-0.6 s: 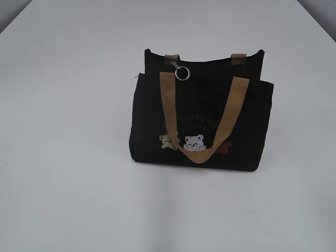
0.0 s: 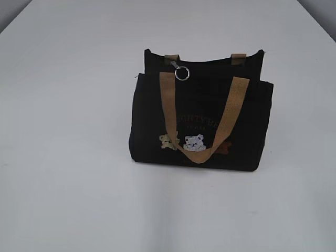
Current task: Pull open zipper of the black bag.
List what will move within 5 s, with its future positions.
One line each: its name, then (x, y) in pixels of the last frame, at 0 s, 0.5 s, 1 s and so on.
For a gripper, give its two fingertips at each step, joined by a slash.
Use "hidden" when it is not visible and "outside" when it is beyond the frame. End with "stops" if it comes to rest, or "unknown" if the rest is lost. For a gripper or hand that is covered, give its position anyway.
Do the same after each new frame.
silver ring zipper pull: (182, 72) (182, 72) (182, 72) (182, 72) (182, 72) (182, 72) (209, 67) (250, 59) hidden hidden hidden
robot's left gripper: outside outside (76, 80)/(84, 98) (130, 96)/(136, 111) (150, 109)/(151, 111) (150, 109)/(151, 111) (150, 109)/(151, 111) (151, 108)/(151, 110) (135, 116)/(144, 120) (45, 124)/(58, 126) outside
robot's right gripper: outside outside outside outside (312, 95)/(322, 84) (197, 46)/(202, 38) (178, 76)/(180, 70) (258, 52)/(258, 52) (263, 67)/(278, 71) outside outside

